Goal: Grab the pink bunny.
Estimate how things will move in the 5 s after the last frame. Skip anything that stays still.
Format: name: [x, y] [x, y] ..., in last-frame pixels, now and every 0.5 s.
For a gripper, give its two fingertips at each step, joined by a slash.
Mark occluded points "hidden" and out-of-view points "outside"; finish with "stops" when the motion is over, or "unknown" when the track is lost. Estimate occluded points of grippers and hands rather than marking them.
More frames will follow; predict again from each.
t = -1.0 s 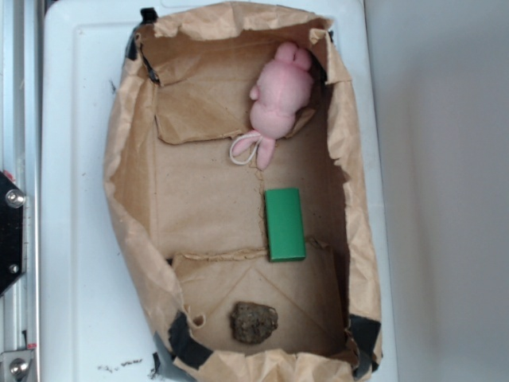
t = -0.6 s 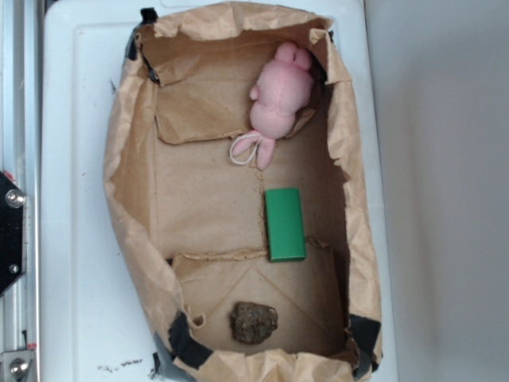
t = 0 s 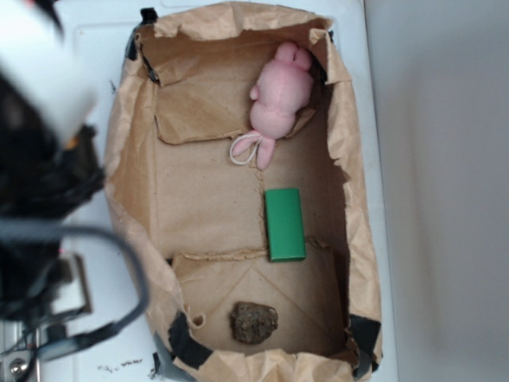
black robot gripper: [78, 283]/[49, 135] [177, 266]/[150, 130] [220, 253]/[189, 125] [246, 245]/[211, 123] [261, 239]/[221, 123] [289, 198]/[251, 96] [277, 175]/[240, 81] [268, 171]/[229, 85] [260, 167]/[221, 89] [271, 158]/[229, 84] [282, 148]/[238, 78]

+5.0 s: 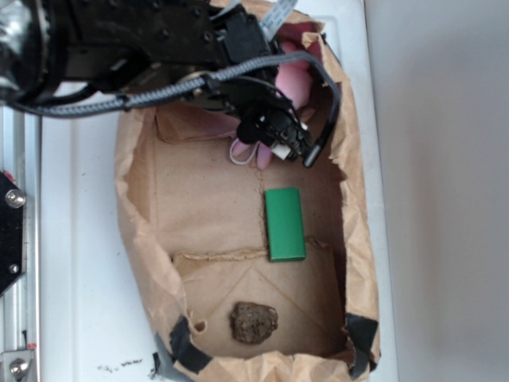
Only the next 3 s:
pink plush bunny: [277, 102] [278, 103] [285, 110] [280, 116] [270, 125] [245, 130] [209, 133]
black robot gripper: [282, 148]/[238, 78] [298, 137]/[254, 72] [320, 129]/[270, 76] [317, 136]/[270, 83] [309, 147]/[262, 90] [287, 160]/[243, 94] [256, 175]/[215, 95]

